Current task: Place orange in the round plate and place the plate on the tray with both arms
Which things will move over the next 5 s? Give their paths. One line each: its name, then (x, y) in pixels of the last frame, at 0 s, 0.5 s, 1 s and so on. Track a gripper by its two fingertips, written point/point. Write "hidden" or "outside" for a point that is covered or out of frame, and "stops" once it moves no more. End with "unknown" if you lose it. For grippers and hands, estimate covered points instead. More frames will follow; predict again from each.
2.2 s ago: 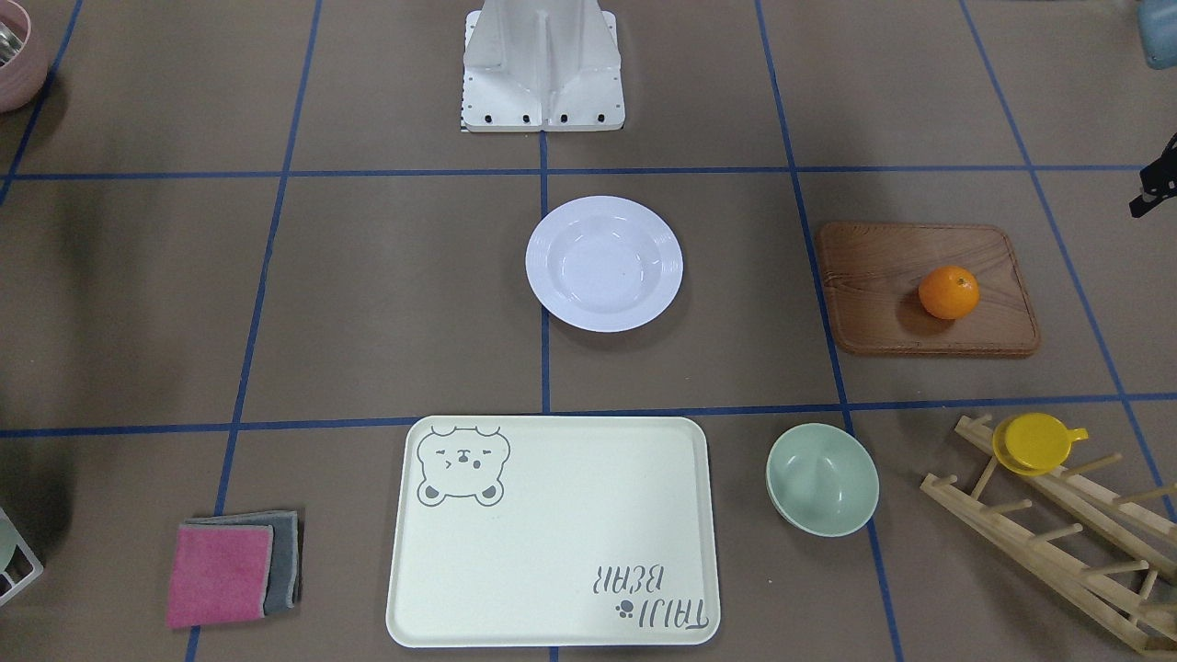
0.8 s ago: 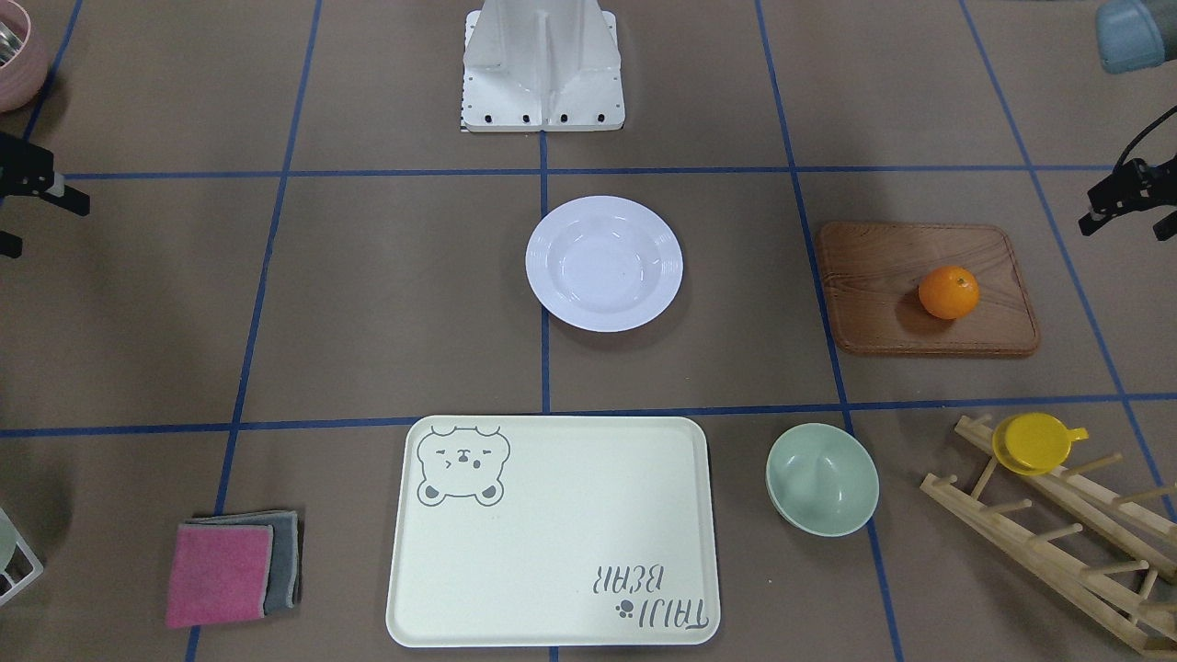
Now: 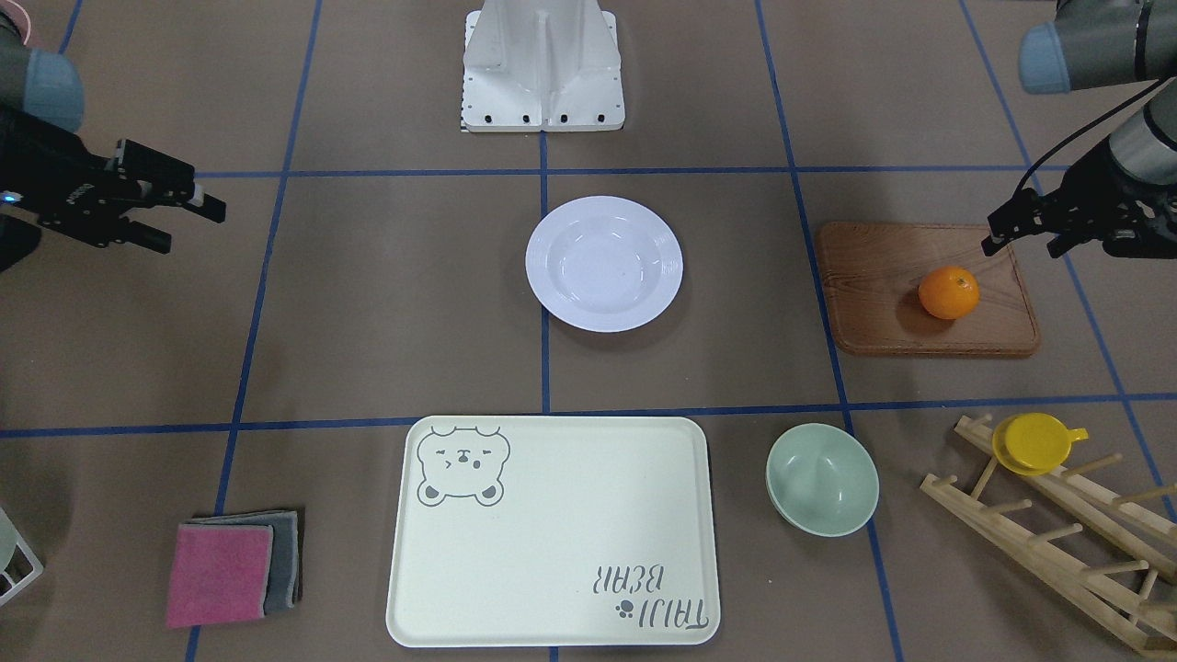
orange: (949, 292) (949, 292) (949, 292) (949, 292) (949, 292) (939, 293) (898, 297) (823, 305) (734, 286) (662, 264) (605, 246)
robot's left gripper: (1046, 255)/(984, 253) (1028, 275)/(967, 276) (994, 287)/(935, 290) (993, 290)/(935, 293) (987, 290)/(930, 293) (964, 293)/(914, 297) (941, 295)/(895, 298) (862, 308)/(816, 314) (759, 283)/(711, 290) (688, 258)/(639, 264) (664, 246)/(613, 251)
robot's right gripper: (277, 218)/(229, 245) (396, 203)/(356, 228) (454, 192)/(413, 218) (483, 185)/(443, 212) (491, 179)/(451, 208) (491, 181)/(451, 209) (500, 191)/(459, 219) (532, 217)/(490, 245) stops

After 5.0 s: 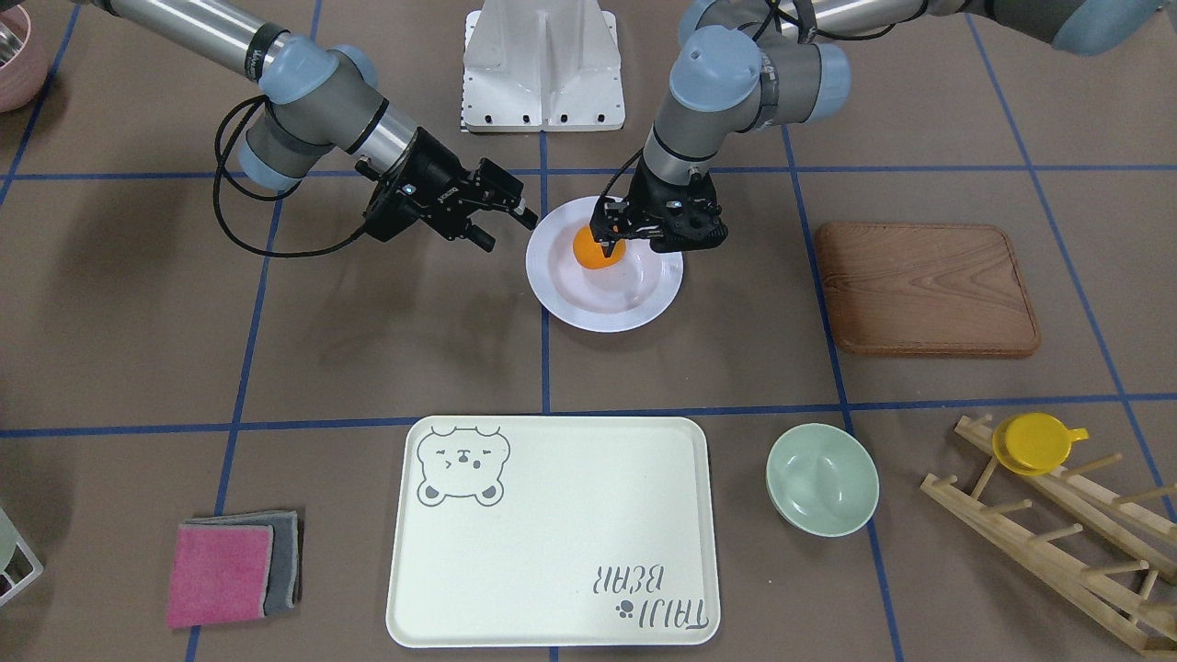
orange: (600, 245) (604, 252) (609, 259) (614, 266) (621, 267) (628, 267) (638, 269) (651, 278) (647, 332) (643, 387) (620, 458)
white round plate: (603, 263) (603, 263) (603, 263) (603, 263) (611, 263) (619, 263) (626, 263) (631, 267) (625, 318) (619, 369) (600, 436)
robot's left gripper: (664, 246)/(612, 251) (683, 235)/(624, 238) (734, 220)/(670, 220) (754, 221)/(689, 222) (761, 222)/(697, 223) (768, 222)/(704, 224) (781, 226)/(719, 228) (833, 223)/(769, 221) (900, 225)/(833, 219) (969, 242)/(897, 230) (989, 252)/(918, 242)
robot's right gripper: (534, 226)/(495, 247) (539, 230)/(499, 250) (545, 231)/(505, 250) (559, 235)/(519, 254) (574, 236)/(534, 254) (579, 240)/(543, 256) (578, 243)/(569, 247) (581, 243)/(580, 244) (594, 240)/(592, 241) (568, 303)/(567, 304) (551, 392)/(550, 392)

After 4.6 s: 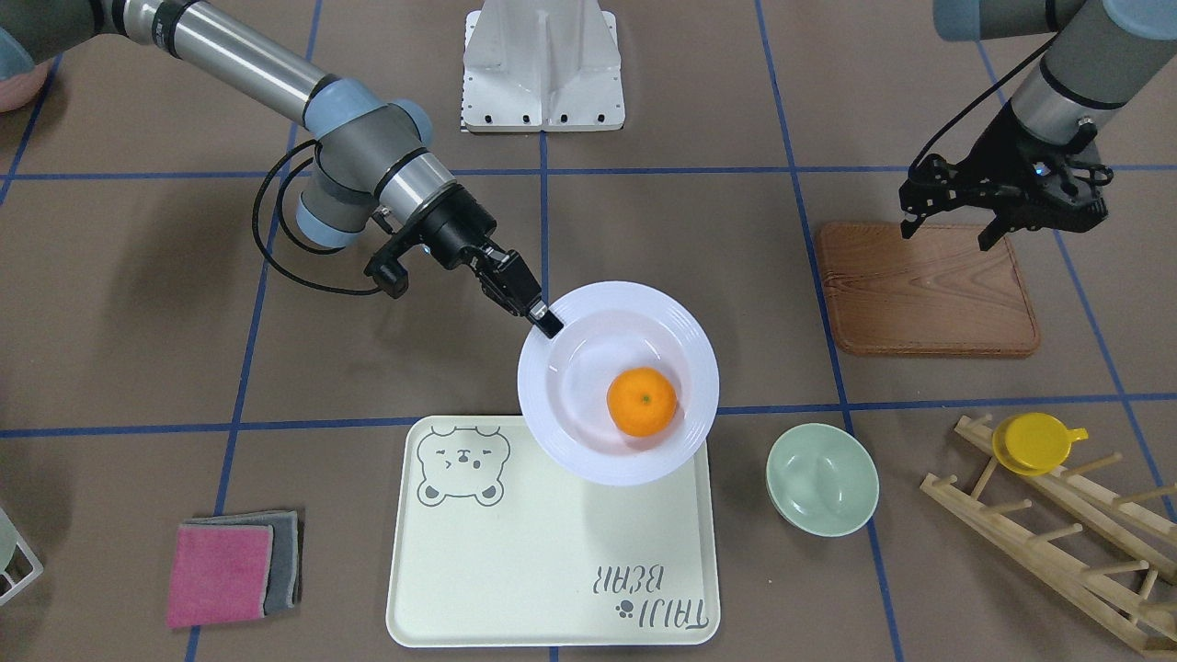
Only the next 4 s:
orange: (642, 401) (613, 477) (593, 512) (579, 520) stops
white round plate: (618, 383) (594, 455) (576, 489) (562, 498) stops
robot's left gripper: (979, 244)/(907, 232) (990, 255)/(919, 244) (991, 258)/(920, 248) (991, 258)/(920, 248) (993, 258)/(922, 248) (1029, 263)/(959, 251) (1108, 267)/(1035, 255) (1171, 253)/(1097, 246) (1174, 238)/(1104, 232)
robot's right gripper: (559, 331)/(559, 331) (552, 404)/(552, 404) (531, 436)/(530, 435) (531, 440)/(518, 435) (489, 394)/(427, 396) (303, 389)/(224, 404) (53, 367)/outside outside outside

